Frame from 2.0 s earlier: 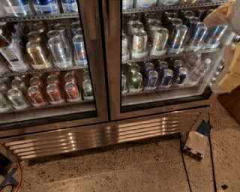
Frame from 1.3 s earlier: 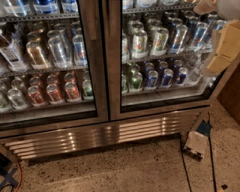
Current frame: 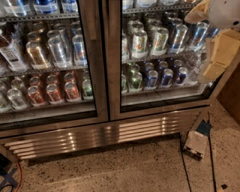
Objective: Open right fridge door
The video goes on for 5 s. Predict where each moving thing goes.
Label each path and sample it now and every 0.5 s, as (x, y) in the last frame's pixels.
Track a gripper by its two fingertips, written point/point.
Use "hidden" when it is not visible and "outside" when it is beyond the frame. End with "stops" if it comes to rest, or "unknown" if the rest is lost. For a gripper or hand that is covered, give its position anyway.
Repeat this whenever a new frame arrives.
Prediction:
robot gripper: (186, 19)/(199, 80) (179, 16)/(197, 73) (172, 16)/(195, 66) (170, 13)/(187, 69) (188, 20)/(203, 79) (197, 25)/(214, 79) (186, 23)/(207, 70) (179, 17)/(202, 64) (174, 12)/(195, 59) (173, 9)/(190, 56) (171, 10)/(189, 55)

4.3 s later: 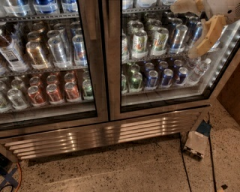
robot gripper: (171, 8)/(189, 56) (173, 9)/(190, 55) (165, 6)/(184, 52) (156, 2)/(177, 47) (150, 1)/(170, 44) (144, 0)/(163, 41) (132, 4)/(155, 47) (129, 5)/(151, 46) (120, 6)/(141, 45) (118, 7)/(139, 46) (118, 8)/(136, 47)

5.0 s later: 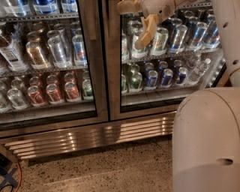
steel-framed glass fridge door: (171, 56) (171, 56) (171, 56) (171, 56) (171, 56) (171, 56) (171, 56) (168, 54) (166, 52) (160, 50) (157, 48)
robot gripper: (118, 8)/(136, 47) (105, 6)/(128, 44) (105, 5)/(129, 44) (105, 6)/(127, 45) (104, 7)/(122, 43) (104, 9)/(113, 34) (105, 11)/(110, 24) (108, 12)/(111, 23) (111, 13)/(111, 22) (111, 12)/(112, 25) (113, 9)/(113, 24)

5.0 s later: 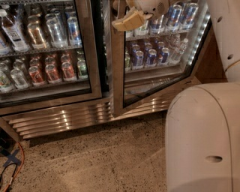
steel-framed glass fridge door: (157, 48) (150, 47) (143, 47) (132, 47) (114, 48) stops
robot gripper: (113, 9)/(113, 24) (111, 10)/(112, 24) (110, 10)/(111, 24) (110, 11)/(111, 24) (112, 11)/(111, 24) (111, 9)/(111, 27) (110, 6)/(116, 37) (111, 4)/(125, 42) (111, 4)/(128, 44) stops

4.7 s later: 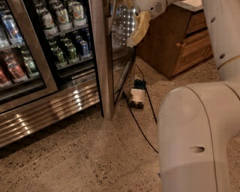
steel-framed glass fridge door: (113, 48) (113, 48) (113, 48) (113, 48) (107, 52) (102, 56) (103, 56) (105, 57) (120, 56) (134, 55) (135, 55)
robot gripper: (111, 4)/(128, 44) (111, 4)/(128, 44) (110, 4)/(128, 44) (110, 4)/(127, 44) (107, 8)/(122, 42) (109, 11)/(121, 39) (123, 4)/(133, 37) (143, 0)/(152, 37) (160, 4)/(168, 47) (168, 8)/(175, 57) (174, 11)/(181, 61)

